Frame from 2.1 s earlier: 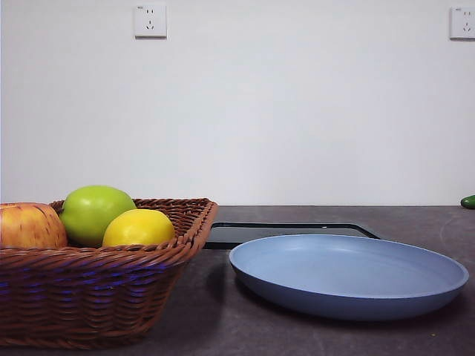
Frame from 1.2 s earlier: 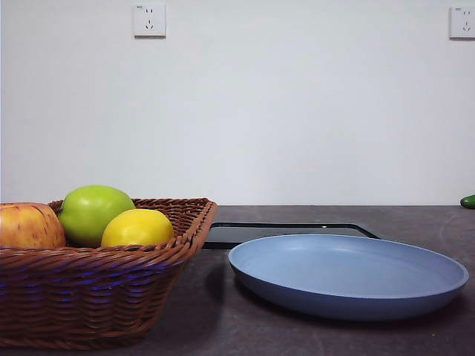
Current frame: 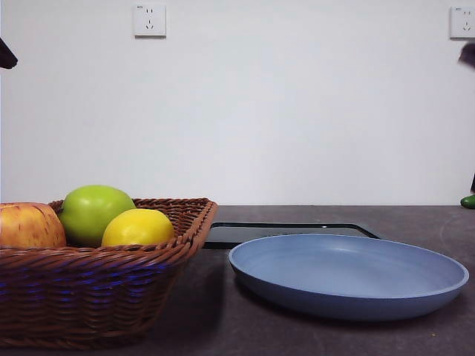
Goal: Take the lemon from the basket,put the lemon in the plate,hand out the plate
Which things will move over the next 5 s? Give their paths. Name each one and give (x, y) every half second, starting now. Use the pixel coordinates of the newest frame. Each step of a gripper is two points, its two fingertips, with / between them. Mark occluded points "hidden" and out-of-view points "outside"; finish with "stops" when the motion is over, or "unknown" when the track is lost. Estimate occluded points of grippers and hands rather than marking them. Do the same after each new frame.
yellow lemon: (138, 234) (138, 234) (138, 234) (138, 234) (138, 234) (138, 234) (133, 230) (170, 128) (276, 121) (292, 142) (286, 107)
blue plate: (349, 277) (349, 277) (354, 261) (367, 242) (381, 225) (381, 225) (381, 225) (375, 209) (348, 186) (333, 176) (332, 200)
left gripper: (10, 67)/(16, 62) (11, 66)/(17, 60) (7, 73)/(24, 51) (30, 84)/(66, 50) (70, 96)/(125, 58) (110, 219)/(171, 208) (100, 240)/(167, 237) (139, 135)/(202, 135) (246, 136)/(315, 129) (258, 157)/(332, 155) (252, 104)/(324, 87)
right gripper: (472, 191)/(474, 199) (419, 257)/(453, 265) (442, 251)/(452, 254) (459, 229)/(465, 233) (474, 213)/(474, 217) (474, 213)/(474, 217) (474, 212)/(474, 216) (468, 198)/(474, 202) (440, 180)/(449, 184) (426, 170)/(436, 175) (428, 192)/(437, 195)

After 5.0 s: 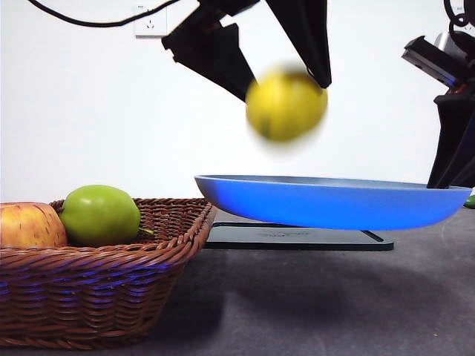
yellow lemon: (286, 105) (280, 142) (242, 178) (242, 201) (245, 212) stops
blue plate: (333, 201) (311, 171) (294, 195) (288, 211) (290, 223) stops
left gripper: (253, 104)/(326, 87) (230, 116)/(293, 98) outside outside outside outside outside (20, 23)/(26, 17) outside outside outside
right gripper: (429, 193)/(438, 197) (401, 164)/(410, 168) (364, 187)/(371, 191) (343, 207)/(351, 210) (347, 199)/(360, 207) (367, 109)/(384, 118) (413, 8)/(418, 11) (435, 29)/(438, 35) (435, 47)/(438, 53) stops

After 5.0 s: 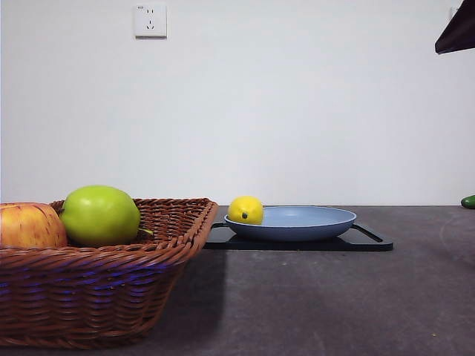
right gripper: (435, 47)/(438, 53) (435, 47)/(438, 53) (435, 47)/(438, 53) (438, 48)/(441, 54) (450, 48)/(453, 54) outside outside outside outside outside outside

